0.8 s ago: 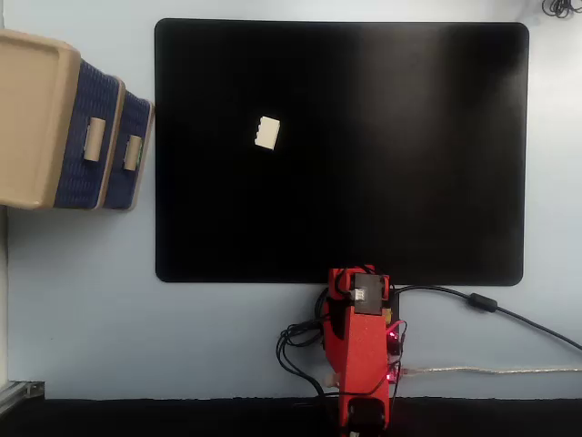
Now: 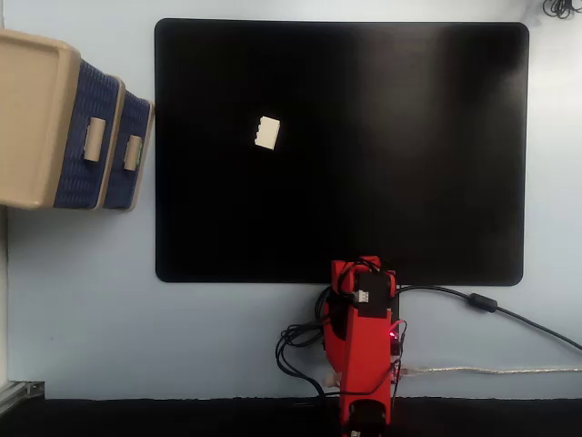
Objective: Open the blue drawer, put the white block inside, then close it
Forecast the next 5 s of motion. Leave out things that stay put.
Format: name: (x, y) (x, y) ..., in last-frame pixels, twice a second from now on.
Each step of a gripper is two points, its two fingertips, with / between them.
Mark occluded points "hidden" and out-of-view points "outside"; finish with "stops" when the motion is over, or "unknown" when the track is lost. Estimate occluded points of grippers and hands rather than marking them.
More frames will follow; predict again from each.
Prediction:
blue drawer with beige handle: (92, 141) (92, 141) (92, 141) (92, 141) (92, 141) (133, 152) (157, 160) stops
red robot gripper: (358, 288)/(366, 288) (252, 239)/(269, 238) (175, 190)/(194, 191) (137, 161)/(155, 161) (125, 153)/(142, 152) (168, 162)/(182, 164) (208, 186)/(222, 187) (248, 160)/(282, 170) (255, 142)/(291, 147) (256, 133)/(283, 132) (222, 151)/(242, 156)

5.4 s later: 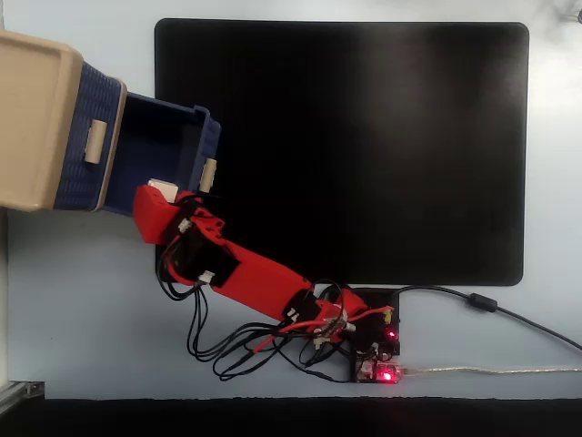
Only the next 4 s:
blue drawer with beige handle: (161, 161) (161, 161) (135, 154) (108, 147) (92, 143) stops
red robot gripper: (143, 188)/(171, 197) (148, 146)/(166, 159) (142, 148)/(159, 160) (137, 151)/(152, 161) (131, 128)/(143, 140) (256, 211)/(266, 215) (348, 278)/(356, 278) (348, 299)/(356, 299) (348, 299)/(356, 299)

